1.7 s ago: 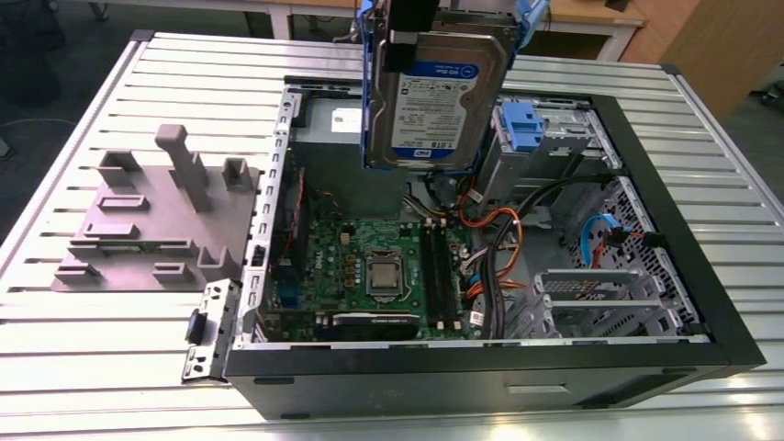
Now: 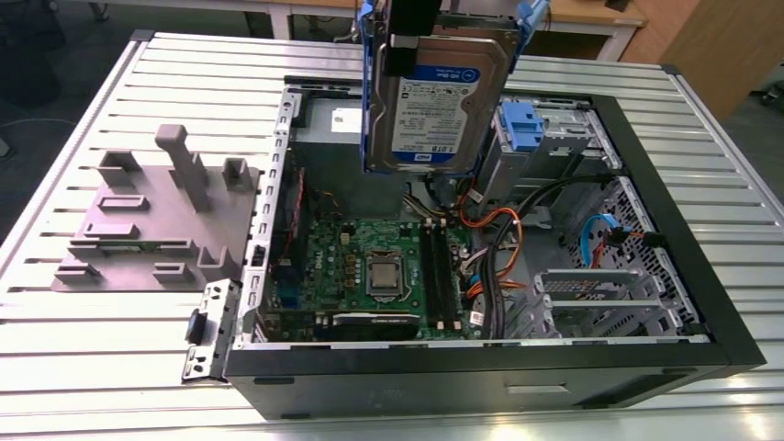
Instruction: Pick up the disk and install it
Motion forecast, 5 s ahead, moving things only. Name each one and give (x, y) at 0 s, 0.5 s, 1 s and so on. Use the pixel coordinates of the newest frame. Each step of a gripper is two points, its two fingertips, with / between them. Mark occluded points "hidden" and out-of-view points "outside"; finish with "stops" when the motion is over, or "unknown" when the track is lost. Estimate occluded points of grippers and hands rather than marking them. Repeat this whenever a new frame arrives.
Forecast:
hard disk in blue caddy: (436, 92) (436, 95) (436, 97) (437, 98) (437, 99) (437, 100) (437, 101) (438, 102) (446, 103) (459, 105) (464, 109)
gripper: (394, 49)/(396, 69) (395, 51)/(396, 72) (395, 53)/(396, 74) (395, 54)/(396, 74) (395, 54)/(396, 75) (395, 55)/(397, 76) (395, 57)/(397, 79) (395, 58)/(397, 80) (403, 59)/(405, 81) (420, 60)/(423, 82) (423, 65)/(426, 87)

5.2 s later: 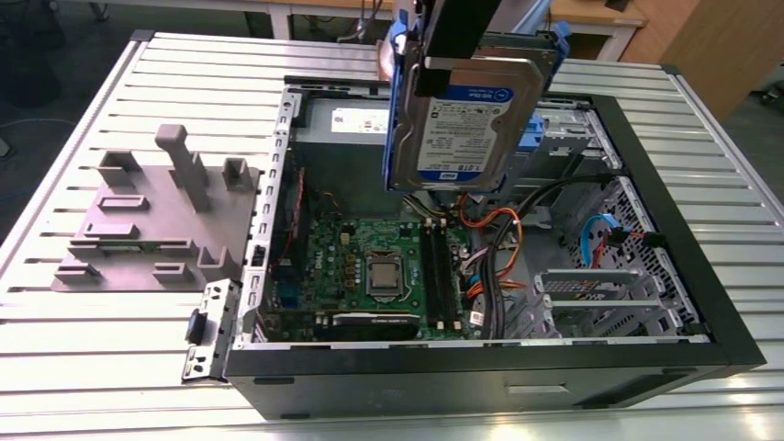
hard disk in blue caddy: (466, 110) (468, 113) (470, 115) (470, 116) (471, 118) (471, 119) (471, 120) (473, 122) (480, 123) (487, 125) (493, 127)
gripper: (423, 66)/(427, 89) (426, 70)/(429, 92) (427, 71)/(431, 94) (428, 72)/(431, 95) (428, 74)/(432, 97) (428, 75)/(432, 98) (428, 76)/(432, 99) (429, 77)/(432, 100) (429, 80)/(433, 103) (436, 81)/(441, 104) (453, 83)/(459, 105)

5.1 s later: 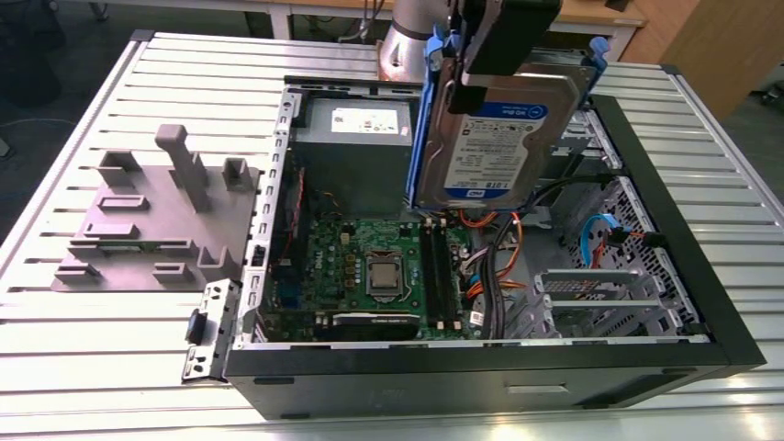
hard disk in blue caddy: (495, 127) (499, 130) (499, 132) (501, 134) (505, 136) (508, 139) (512, 141) (517, 144) (528, 146) (535, 156) (543, 167)
gripper: (454, 83)/(460, 106) (458, 85)/(463, 108) (460, 88)/(466, 111) (460, 88)/(466, 112) (461, 88)/(466, 112) (461, 91)/(467, 114) (463, 97)/(469, 121) (475, 98)/(482, 123) (491, 100)/(499, 125) (494, 111)/(502, 137) (501, 122)/(509, 149)

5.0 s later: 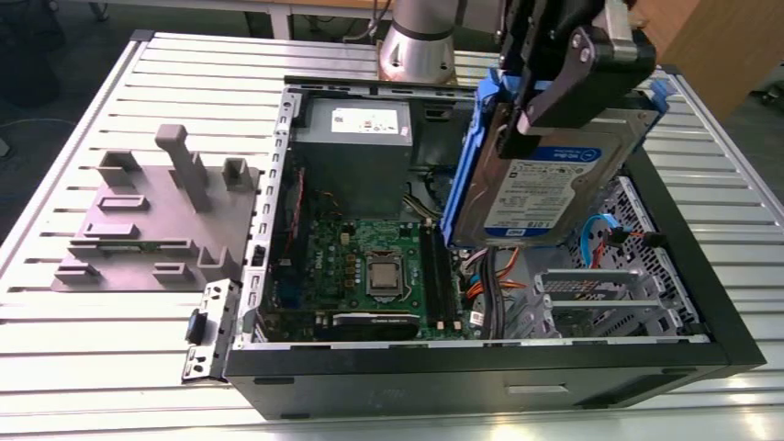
hard disk in blue caddy: (543, 167) (559, 172) (574, 181) (587, 192) (603, 200) (619, 207) (636, 213) (646, 217) (653, 220) stops
gripper: (501, 122)/(509, 149) (522, 126)/(532, 153) (531, 138)/(542, 166) (547, 148)/(559, 177) (564, 157)/(577, 187) (584, 165)/(598, 195) (602, 171)/(618, 201) (615, 176)/(631, 205) (626, 180)/(642, 209) (631, 185)/(647, 214) (627, 190)/(643, 219)

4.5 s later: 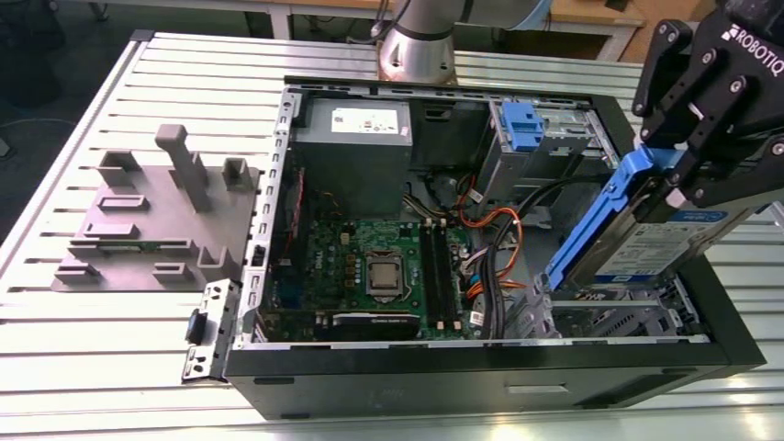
hard disk in blue caddy: (658, 223) (656, 225) (653, 228) (651, 230) (648, 232) (647, 232) (647, 233) (647, 233) (621, 260) (595, 287) (579, 304)
gripper: (631, 185)/(647, 214) (627, 190)/(643, 219) (626, 192)/(641, 221) (626, 194)/(641, 223) (624, 196)/(639, 225) (623, 197)/(637, 226) (622, 198)/(636, 226) (622, 198)/(636, 226) (622, 197)/(637, 227) (616, 198)/(634, 235) (610, 209)/(626, 244)

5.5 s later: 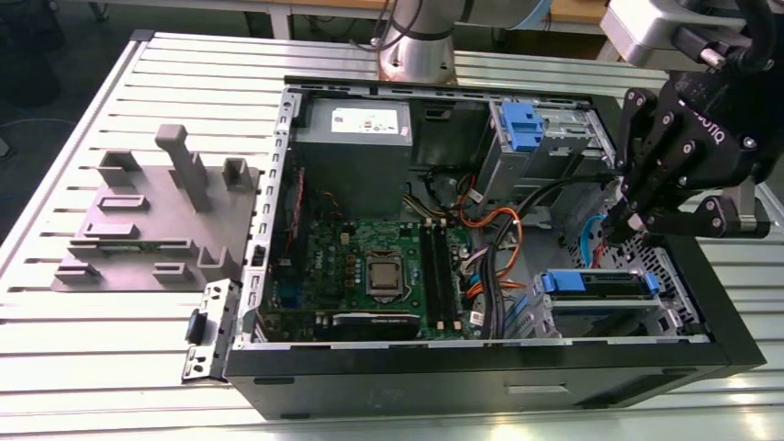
gripper: (611, 226)/(617, 238) (614, 232)/(614, 232) (614, 232)/(614, 232) (614, 235)/(614, 236) (610, 241)/(611, 242) (606, 247)/(606, 248) (601, 256)/(602, 257) stops

